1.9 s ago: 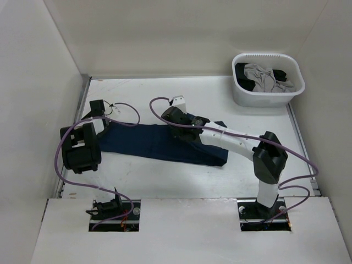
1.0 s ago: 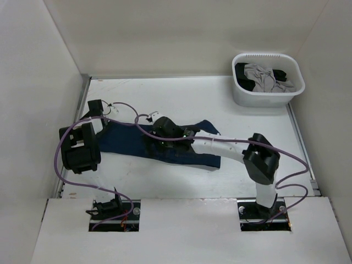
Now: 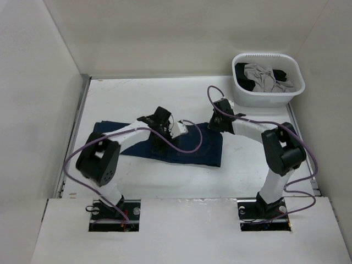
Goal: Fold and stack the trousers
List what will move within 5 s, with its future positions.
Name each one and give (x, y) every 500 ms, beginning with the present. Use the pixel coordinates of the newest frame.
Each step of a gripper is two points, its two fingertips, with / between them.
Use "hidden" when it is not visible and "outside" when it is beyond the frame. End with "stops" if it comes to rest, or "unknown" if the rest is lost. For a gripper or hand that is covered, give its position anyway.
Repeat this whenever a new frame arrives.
dark blue trousers: (164, 142) (166, 141) (167, 141) (173, 140) (195, 137) (177, 136) (173, 135) (164, 134) (164, 134) (162, 135) (177, 139)
robot's left gripper: (160, 137)/(164, 148) (161, 135)/(166, 145) (160, 135)/(166, 145) (157, 131)/(164, 142) (142, 123)/(151, 133) (126, 128)/(136, 133) (124, 128)/(135, 131) (110, 115)/(123, 120) (144, 107)/(153, 115) (134, 106)/(140, 108) (136, 100)/(145, 105)
robot's right gripper: (210, 127)/(210, 127) (211, 115)/(226, 121) (208, 140)/(222, 149) (228, 133)/(228, 133) (224, 112)/(224, 112) (169, 111)/(169, 111) (142, 118)/(156, 115) (172, 118)/(188, 119) (187, 144)/(200, 151) (192, 147)/(193, 148) (209, 152)/(209, 153)

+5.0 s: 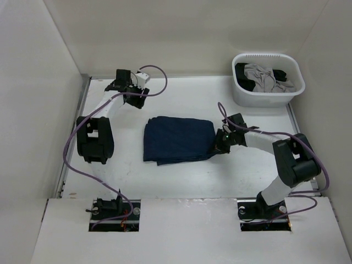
dark blue trousers: (178, 140) (192, 138) (191, 138) (191, 138) (192, 138) (193, 139) (193, 139) (193, 139) (195, 140) (195, 139) (193, 138)
robot's left gripper: (134, 100)/(143, 105) (152, 123)/(157, 129) (146, 125)/(150, 131) (159, 122)/(162, 128) (169, 130)/(171, 137) (173, 138)/(174, 146) (164, 131)/(164, 132) (146, 118)/(152, 124) (162, 107)/(168, 114) (168, 114)/(174, 120) (165, 106)/(173, 113)
robot's right gripper: (208, 152)/(208, 153) (224, 141)/(224, 141) (222, 138)/(223, 138) (222, 138)/(223, 138) (224, 137)/(224, 137) (224, 137)/(225, 137) (227, 139)/(227, 139) (225, 148)/(227, 148) (232, 126)/(234, 127) (213, 122)/(213, 122) (224, 116)/(224, 117)

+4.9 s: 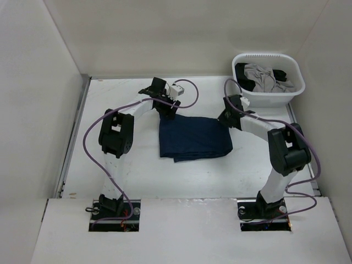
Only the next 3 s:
robot's left gripper: (167, 112)/(174, 117) (165, 108)/(173, 116) (158, 142)/(164, 149) (155, 122)/(164, 129) (79, 100)/(95, 99) (83, 103)/(99, 103) unknown
robot's right gripper: (220, 120)/(220, 120) (225, 132)/(226, 133) (224, 145)/(224, 145) (226, 118)/(239, 129) (274, 126)/(290, 141) (274, 127)/(291, 141) unknown

